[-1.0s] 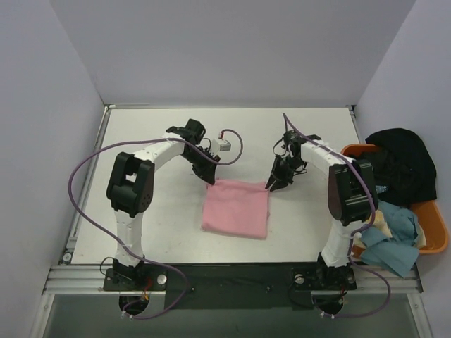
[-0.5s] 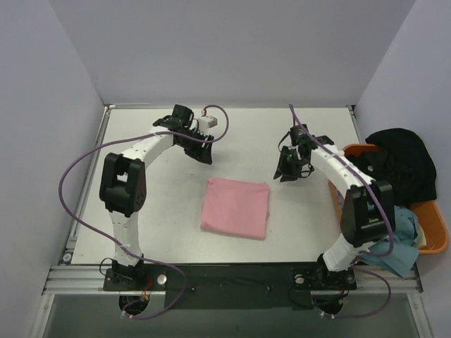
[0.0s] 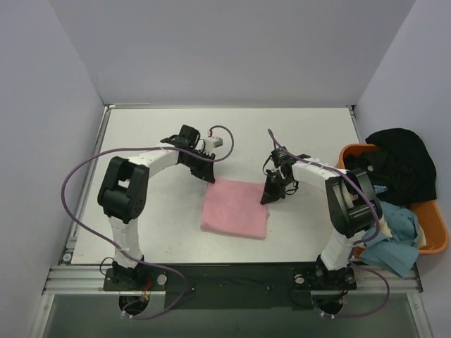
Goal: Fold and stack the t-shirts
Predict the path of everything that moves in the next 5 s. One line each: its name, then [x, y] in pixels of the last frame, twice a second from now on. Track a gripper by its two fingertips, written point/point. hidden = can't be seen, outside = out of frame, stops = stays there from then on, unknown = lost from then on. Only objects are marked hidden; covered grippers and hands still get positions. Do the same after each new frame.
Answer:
folded pink t-shirt: [236, 208] [228, 194] [228, 194] [226, 192] [184, 196] [157, 216] [140, 221] [131, 224] [127, 226] stops
robot's left gripper: [214, 181]/[214, 181] [204, 167]/[211, 168] [189, 184]/[203, 184] [199, 189]/[199, 189] [160, 191]/[160, 191] [132, 206]/[132, 206] [112, 216]/[112, 216] [102, 213]/[102, 213] [90, 213]/[100, 223] [101, 193]/[105, 195] [114, 221]/[114, 221]
robot's right gripper: [261, 202]/[263, 202] [265, 188]/[267, 189] [271, 181]/[277, 183] [281, 185]/[286, 187] [286, 188]/[291, 190] [288, 191]/[293, 193] [285, 181]/[290, 182] [283, 168]/[288, 169] [285, 166]/[290, 167] [283, 167]/[288, 168] [286, 173]/[291, 174]

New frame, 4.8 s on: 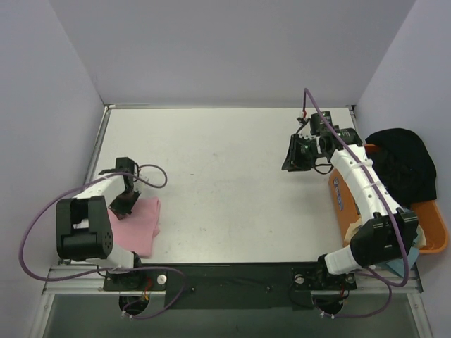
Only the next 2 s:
folded pink t-shirt: [127, 226] [119, 224] [112, 223] stops
robot's left gripper: [120, 217]/[120, 217] [108, 216]/[108, 216] [112, 180]/[122, 184] [150, 185]/[169, 194] [139, 184]/[161, 191]
robot's right gripper: [283, 168]/[288, 169] [291, 172]/[296, 174] [292, 170]/[305, 173] [295, 189]/[312, 192] [297, 199]/[314, 200]

